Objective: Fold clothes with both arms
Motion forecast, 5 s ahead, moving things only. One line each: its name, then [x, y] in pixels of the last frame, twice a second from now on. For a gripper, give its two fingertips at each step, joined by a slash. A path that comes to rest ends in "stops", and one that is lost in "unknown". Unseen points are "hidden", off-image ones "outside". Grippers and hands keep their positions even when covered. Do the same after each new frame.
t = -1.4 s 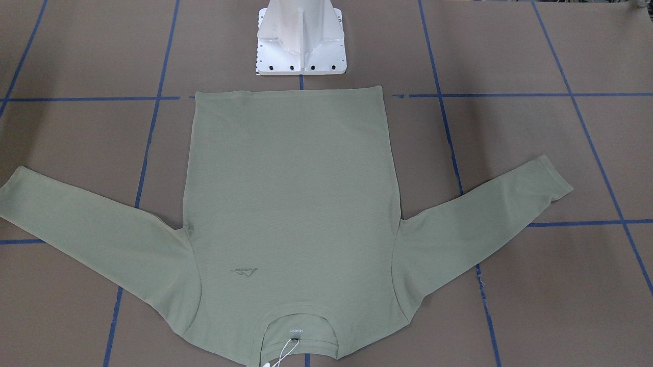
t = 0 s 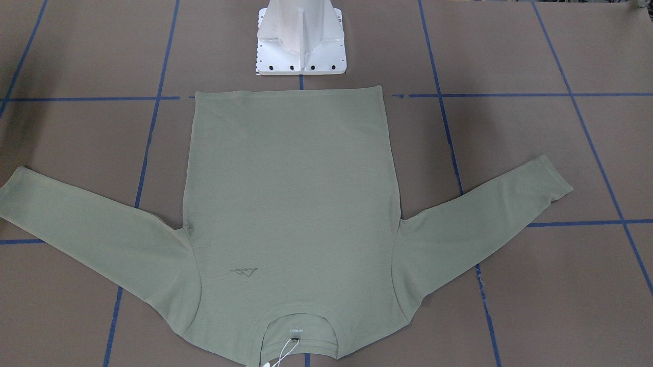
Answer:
green long-sleeved shirt: [289, 228] [289, 228] [289, 228] [289, 228] [289, 228] [289, 228] [289, 228] [290, 228] [299, 228] [309, 227] [316, 225]
robot's right gripper: outside outside [14, 184]/outside [18, 188]/outside [21, 189]/outside [18, 191]/outside [10, 195]/[9, 195] [20, 192]/[19, 193] [64, 205]/[63, 206] [148, 230]/[147, 231] [299, 221]/[298, 222]

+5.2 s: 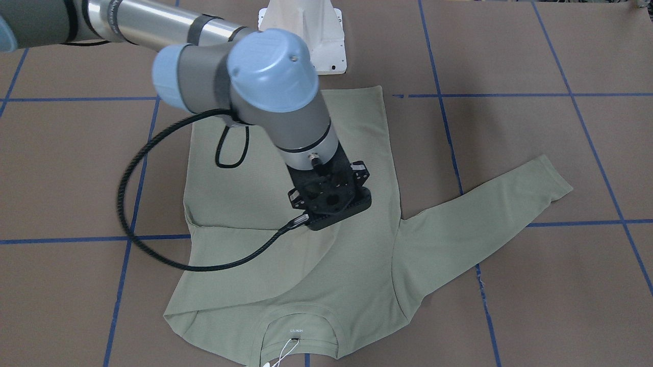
robot's left gripper: outside outside outside outside outside outside/[636, 157] [609, 160]/[585, 166] [584, 163]/[560, 170] [573, 164]/[548, 171] [570, 169]/[544, 177] [568, 172]/[546, 179]
robot's right gripper: [335, 212]/[333, 213] [362, 196]/[361, 197] [390, 203]/[377, 209] [412, 193]/[370, 206] [356, 182]/[312, 188] [266, 194]/[222, 197] [182, 189]/[137, 194] [140, 180]/[96, 187] [137, 179]/[93, 186] [138, 177]/[93, 184] [141, 170]/[96, 177]

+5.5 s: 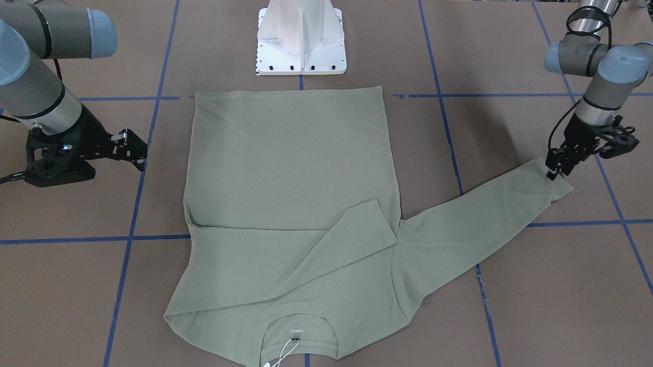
green long-sleeved shirt: [317, 224] [317, 224] [317, 224] [317, 224] [317, 224] [316, 225] [313, 226] [307, 226] [300, 226] [295, 226] [293, 226]
robot's left gripper: [564, 174]/[548, 179] [562, 175]/[549, 179] [561, 175]/[549, 179] [558, 176]/[551, 178] [555, 177]/[552, 178] [550, 177]/[549, 177] [524, 183]/[524, 183] [464, 196]/[464, 196] [362, 202]/[362, 202] [234, 189]/[233, 189] [214, 187]/[213, 187]
robot's right gripper: [142, 168]/[97, 175] [142, 167]/[97, 174] [142, 166]/[96, 173] [142, 166]/[96, 173] [141, 165]/[95, 172] [140, 163]/[94, 170] [137, 153]/[90, 159] [117, 148]/[71, 153] [57, 149]/[7, 153] [41, 148]/outside [42, 149]/outside

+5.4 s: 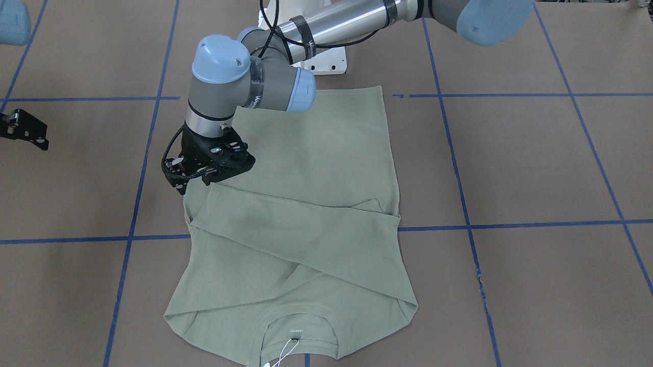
robot's left gripper: [203, 184]/[184, 191] [240, 180]/[202, 189] [320, 159]/[284, 163] [391, 122]/[352, 120] [400, 114]/[361, 112] [400, 115]/[361, 113] [400, 115]/[361, 114] [401, 117]/[363, 116] [397, 105]/[364, 109] [385, 87]/[358, 94] [387, 91]/[364, 97]
robot's right gripper: [46, 147]/outside [67, 141]/[21, 147] [149, 142]/[110, 145] [220, 115]/[186, 116] [225, 105]/[192, 106] [219, 103]/[188, 104] [211, 105]/[198, 105] [206, 102]/[205, 102] [209, 99]/[208, 99] [212, 95]/[211, 96] [214, 95]/[213, 95]

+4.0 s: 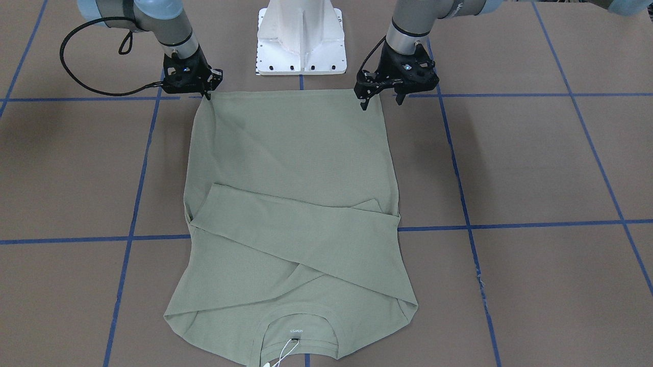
green long-sleeved shirt: [292, 225] [292, 225] [292, 225] [292, 222] [293, 216] [294, 211] [294, 192] [294, 171] [295, 171] [297, 190] [297, 200]
robot's left gripper: [396, 104]/[364, 108] [385, 87]/[358, 94] [387, 91]/[364, 97] [380, 93]/[369, 96] [373, 91]/[373, 91] [388, 73]/[387, 73] [401, 28]/[400, 28] [394, 21]/[393, 21] [409, 64]/[408, 64] [411, 112]/[411, 112] [422, 170]/[421, 170]
robot's right gripper: [209, 99]/[209, 99] [212, 95]/[211, 95] [214, 95]/[213, 95] [213, 96]/[212, 96] [212, 96]/[211, 96] [210, 80]/[209, 80] [200, 33]/[199, 33] [202, 23]/[201, 23] [201, 77]/[200, 77] [199, 141]/[199, 141] [207, 187]/[206, 187]

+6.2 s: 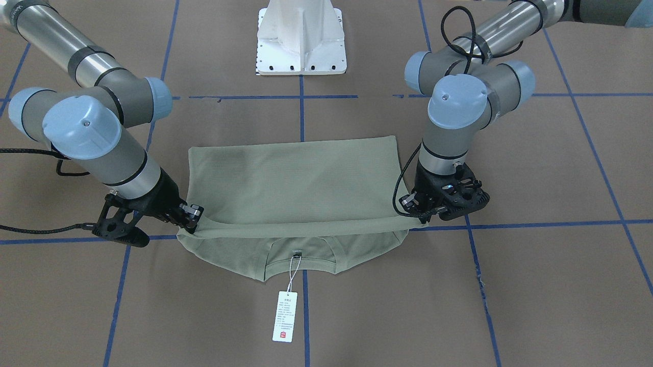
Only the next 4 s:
green long-sleeved shirt: [295, 204] [295, 204] [295, 204] [295, 204] [295, 204] [295, 204] [295, 204] [290, 198] [283, 190]
robot's left gripper: [423, 220]/[422, 220] [418, 220]/[418, 221] [415, 220]/[412, 221] [430, 210]/[397, 223] [426, 199]/[390, 211] [417, 192]/[382, 204] stops
robot's right gripper: [193, 230]/[192, 229] [197, 228]/[196, 227] [205, 226]/[196, 225] [215, 215]/[181, 211] [201, 161]/[168, 159] [209, 151]/[180, 150] [212, 155]/[195, 155] [203, 152]/[202, 152] [192, 120]/[191, 120]

